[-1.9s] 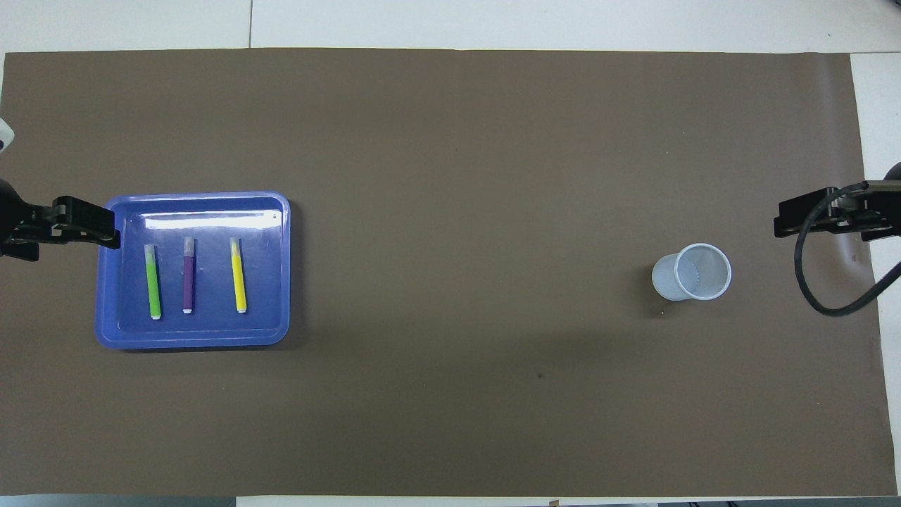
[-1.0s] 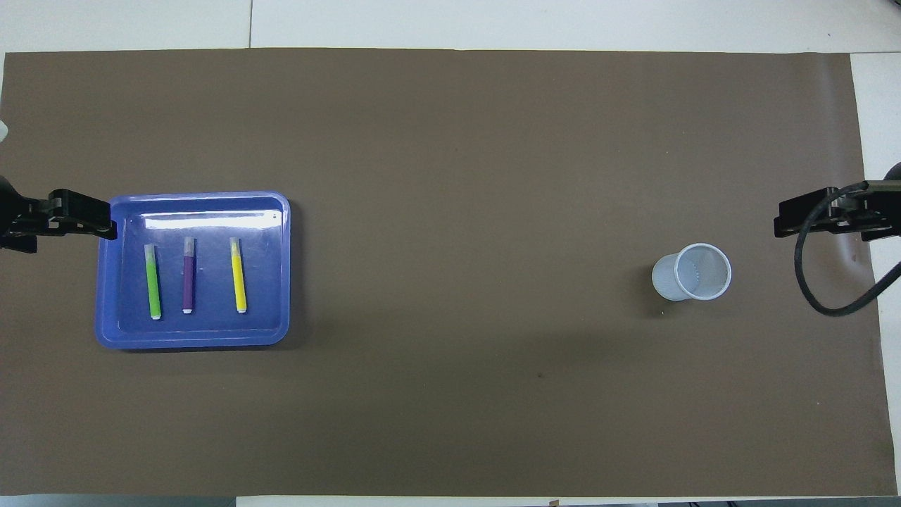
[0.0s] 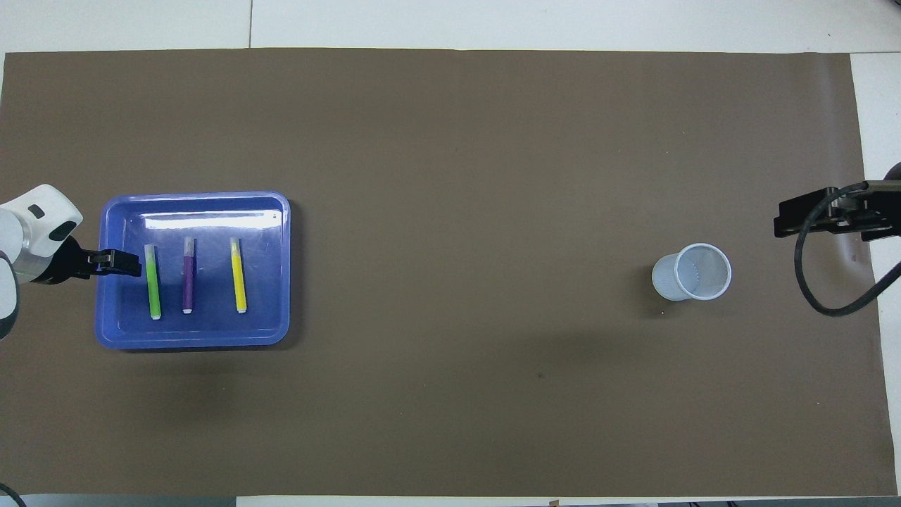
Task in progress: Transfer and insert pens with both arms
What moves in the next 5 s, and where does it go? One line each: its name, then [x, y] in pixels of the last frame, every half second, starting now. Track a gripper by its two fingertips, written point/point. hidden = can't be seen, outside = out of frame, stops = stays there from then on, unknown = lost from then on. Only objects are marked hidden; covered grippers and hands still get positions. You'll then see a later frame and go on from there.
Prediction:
green pen: [152, 282] [152, 282] [152, 282] [147, 283] [143, 284] [134, 280] [122, 274] [203, 250] [251, 222] [287, 221] [334, 218]
robot's left gripper: [142, 266]/[97, 269] [154, 265]/[116, 266] [158, 267]/[124, 268] [150, 269]/[137, 269] [148, 269]/[140, 269] [138, 263]/[129, 264] [131, 251]/[122, 252] [199, 229]/[190, 235] [243, 209]/[238, 220] [277, 214]/[275, 227] [328, 221]/[329, 234]
robot's right gripper: [866, 230]/[783, 227] [866, 230]/[783, 227] [866, 230]/[783, 227] [866, 230]/[783, 227] [866, 230]/[783, 227] [866, 231]/[783, 227] [865, 232]/[783, 229] [865, 232]/[783, 229] [823, 226]/[748, 216] [666, 225]/[605, 192] [532, 233]/[470, 195]

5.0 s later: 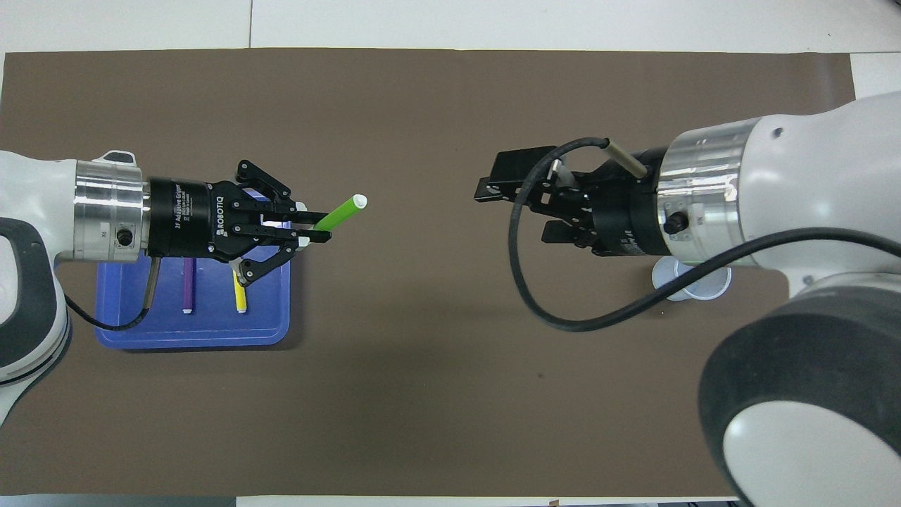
green pen: [334, 218] [356, 230] [369, 243] [371, 249] [368, 249] [365, 247] [363, 242] [372, 233] [457, 222] [591, 233] [691, 238]
robot's left gripper: [328, 221]/[329, 234] [350, 233]/[352, 246] [366, 245]/[368, 258] [365, 245]/[366, 258] [364, 244]/[366, 257] [364, 243]/[366, 256] [360, 236]/[363, 251] [344, 209]/[356, 280] [335, 208]/[348, 282] [311, 223]/[317, 293] [259, 221]/[256, 288]
robot's right gripper: [534, 232]/[472, 194] [465, 245]/[401, 209] [430, 233]/[361, 205] [441, 248]/[371, 229] [432, 247]/[370, 230] [398, 242]/[378, 237] [389, 235]/[375, 231] [396, 225]/[382, 222] [469, 219]/[455, 216] [620, 224]/[607, 221] [715, 228]/[702, 227]

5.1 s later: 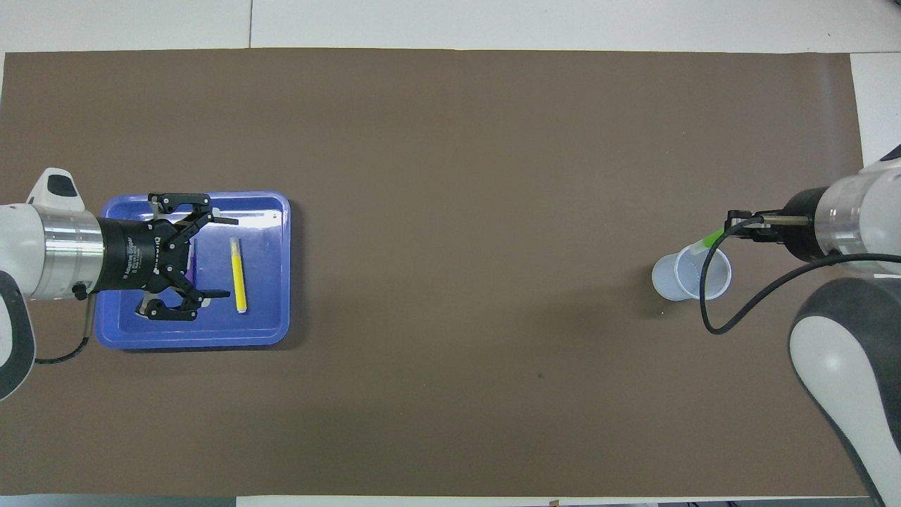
green pen: [714, 238] [740, 256] [721, 262] [706, 265] [698, 269] [684, 266] stops
purple pen: [189, 275] [189, 275] [189, 275] [189, 275] [189, 275] [189, 275] [184, 275] [178, 276] [148, 267] [183, 262] [230, 258]
robot's left gripper: [235, 222]/[229, 288] [180, 241]/[153, 291] [185, 264]/[138, 281] [205, 267]/[158, 267] [205, 269]/[168, 266] [197, 270]/[180, 269] [190, 270]/[182, 269] [175, 269]/[167, 269] [154, 261]/[145, 261] [182, 248]/[173, 252] [236, 242]/[230, 253]
robot's right gripper: [740, 230]/[727, 229] [769, 250]/[757, 250] [746, 258]/[735, 258] [728, 259]/[718, 260] [734, 261]/[706, 262] [770, 240]/[711, 241] [813, 219]/[746, 220] [836, 197]/[762, 198] [831, 201]/[754, 204] [830, 215]/[752, 218] [779, 220]/[705, 217]

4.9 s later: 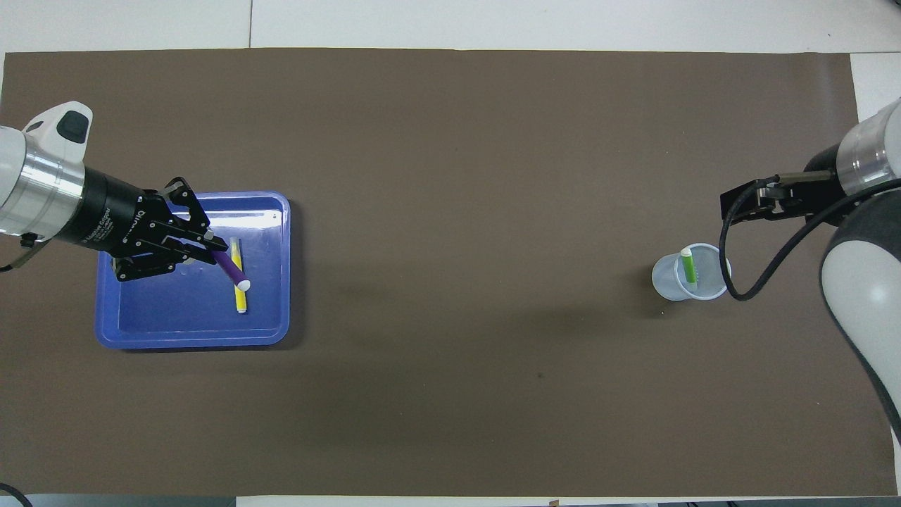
purple pen: [224, 261] [272, 247] [377, 260] [399, 258] [414, 259] stops
robot's left gripper: [227, 244]/[220, 254] [288, 232]/[285, 245] [375, 253]/[374, 266] [396, 251]/[398, 264] [406, 252]/[409, 266] [405, 250]/[407, 263] [403, 248]/[406, 261] stops
robot's right gripper: [798, 217]/[721, 217] [680, 207]/[620, 188] [556, 212]/[498, 177] [516, 237]/[456, 205] [474, 256]/[409, 231] [473, 252]/[411, 235] [465, 253]/[408, 239] [454, 246]/[409, 236] [444, 240]/[405, 231] [429, 247]/[416, 244] [431, 243]/[418, 241]

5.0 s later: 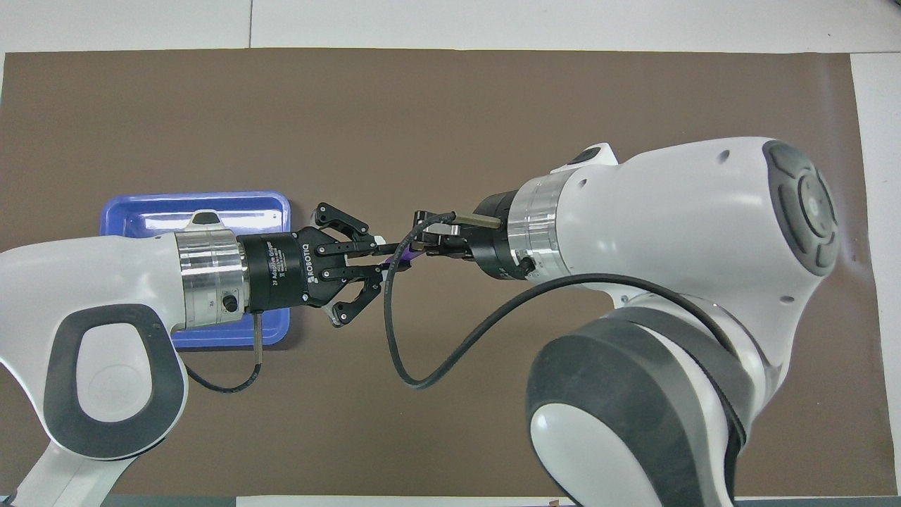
purple pen: [412, 254] [474, 222] [584, 225] [674, 239] [723, 270] [721, 267] [712, 275] stops
robot's left gripper: [402, 244]/[405, 260] [371, 209]/[390, 280] [305, 192]/[326, 259] [227, 187]/[246, 253] [190, 195]/[192, 259] [205, 234]/[171, 272] [232, 259]/[186, 272] [248, 267]/[203, 269] [250, 265]/[209, 267] [249, 261]/[212, 263] [246, 257]/[218, 258]
robot's right gripper: [431, 244]/[418, 241] [492, 213]/[480, 210] [610, 210]/[597, 207] [716, 236]/[704, 235] [754, 268]/[741, 267] [746, 253]/[735, 253] [728, 269]/[717, 269] [730, 271]/[706, 270] [758, 253]/[698, 253] [799, 230]/[731, 229] [836, 206]/[759, 204]

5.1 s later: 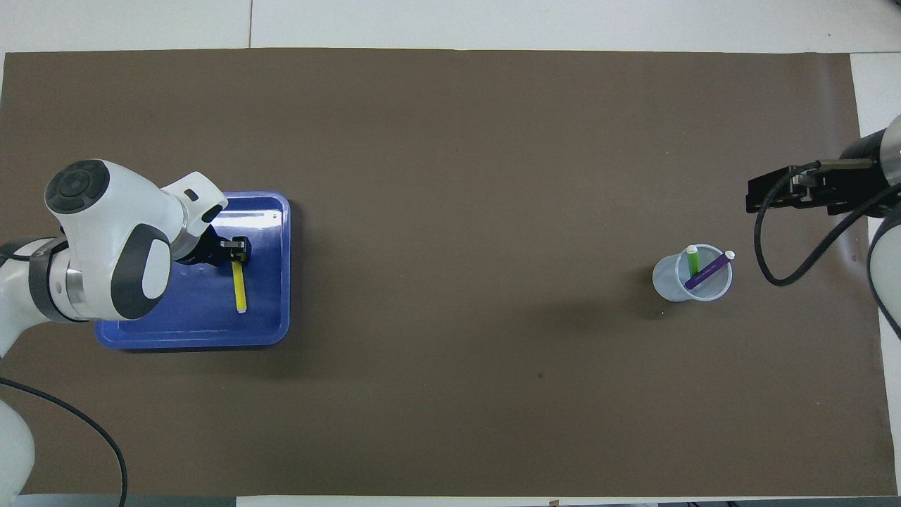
yellow pen: [238, 275] [229, 277] [218, 277] [202, 263] [220, 240] [276, 219] [374, 217] [416, 219] [425, 220] stops
robot's left gripper: [246, 258]/[218, 259] [236, 257]/[227, 258] [226, 259]/[218, 260] [205, 242]/[196, 244] [224, 210]/[218, 219] [260, 192]/[258, 205] [360, 214]/[362, 226] [410, 223]/[414, 235] stops
robot's right gripper: [832, 205]/[755, 203] [814, 210]/[737, 211] [814, 210]/[737, 211] [814, 210]/[737, 211] [814, 210]/[737, 210] [756, 218]/[682, 213] [617, 221]/[554, 201] [533, 219]/[470, 189] [502, 217]/[436, 197] [487, 210]/[421, 193] [464, 192]/[425, 183]

